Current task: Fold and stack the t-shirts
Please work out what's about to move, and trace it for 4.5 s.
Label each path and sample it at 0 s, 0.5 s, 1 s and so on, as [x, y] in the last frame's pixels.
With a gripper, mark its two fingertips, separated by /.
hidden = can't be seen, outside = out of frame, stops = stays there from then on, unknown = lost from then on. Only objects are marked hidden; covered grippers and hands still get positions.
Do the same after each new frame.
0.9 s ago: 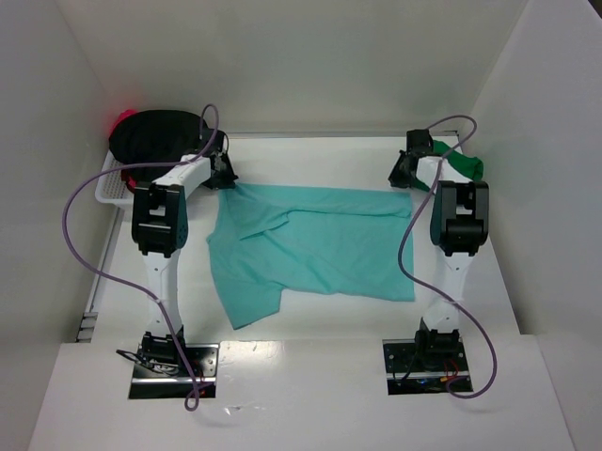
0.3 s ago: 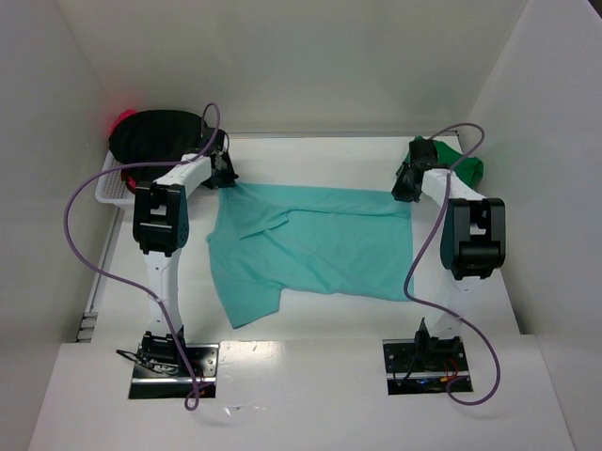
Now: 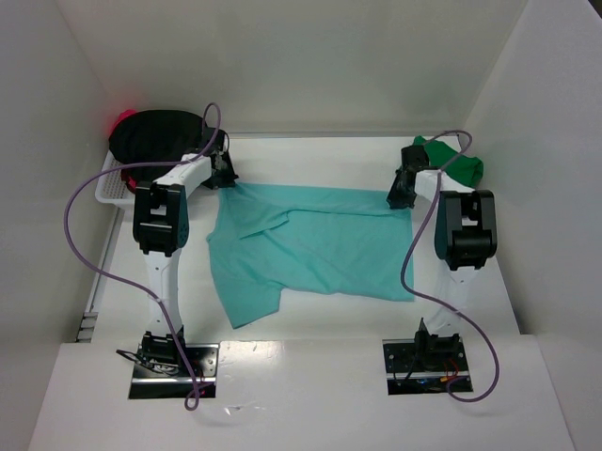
teal t-shirt: [303, 244] [302, 238] [301, 229] stops
robot's left gripper: [232, 185]/[232, 185] [232, 185]/[232, 185] [228, 176]/[228, 176] [222, 149]/[249, 146] [223, 203]/[252, 199] [228, 267]/[255, 259] [219, 287]/[245, 270] [222, 293]/[246, 276] [231, 293]/[244, 285] [240, 291]/[240, 291]
robot's right gripper: [392, 206]/[392, 206] [380, 191]/[380, 191] [377, 177]/[377, 177] [371, 151]/[394, 158] [382, 194]/[410, 207] [397, 226]/[423, 244] [397, 227]/[421, 246] [400, 227]/[424, 246] [403, 229]/[426, 249] [403, 232]/[425, 253]

